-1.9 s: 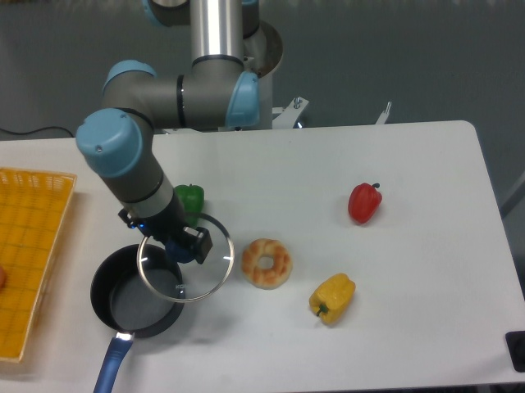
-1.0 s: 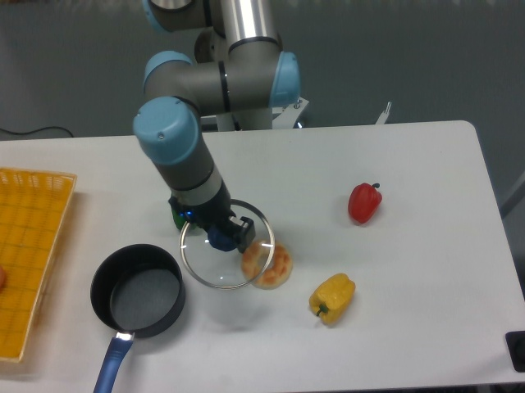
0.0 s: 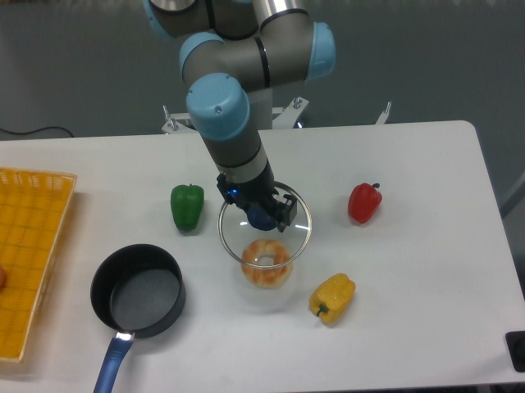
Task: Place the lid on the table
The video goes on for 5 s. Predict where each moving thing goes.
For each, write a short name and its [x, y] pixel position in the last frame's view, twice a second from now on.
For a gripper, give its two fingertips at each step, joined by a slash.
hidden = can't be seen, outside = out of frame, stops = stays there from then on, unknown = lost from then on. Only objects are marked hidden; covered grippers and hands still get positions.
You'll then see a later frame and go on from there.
glass lid with blue knob: [265, 224] [268, 222] [270, 214] [270, 202] [271, 196] [276, 193] [279, 191] [280, 192] [283, 192] [286, 192] [288, 192]
gripper: [281, 227]/[255, 217] [286, 225]/[260, 216] [289, 217]/[262, 209] [287, 200]/[261, 191] [287, 196]/[262, 188] [294, 190]/[270, 182] [295, 190]/[273, 181] [294, 194]/[272, 183] [302, 197]/[280, 186] [306, 196]/[286, 186] [303, 193]/[283, 182]

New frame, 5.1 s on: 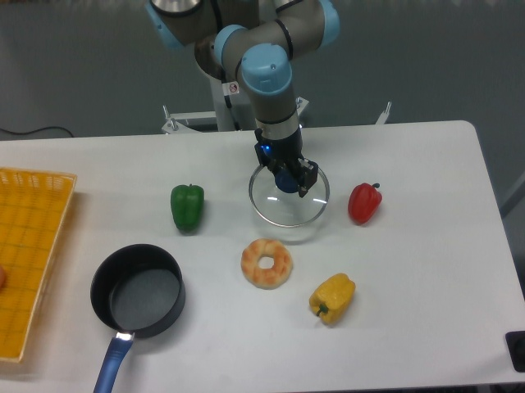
glass lid with blue knob: [289, 192] [289, 196] [290, 201] [292, 205] stops
gripper: [303, 193]/[283, 182] [303, 198]/[283, 187] [303, 203]/[284, 191] [306, 209]/[287, 197] stops

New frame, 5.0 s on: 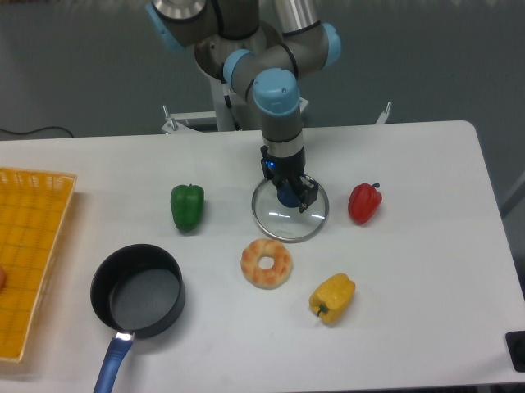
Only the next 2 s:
gripper: [303, 209]/[285, 197] [304, 210]/[284, 196] [305, 210]/[283, 195] [309, 210]/[281, 191] [314, 201]/[283, 180]

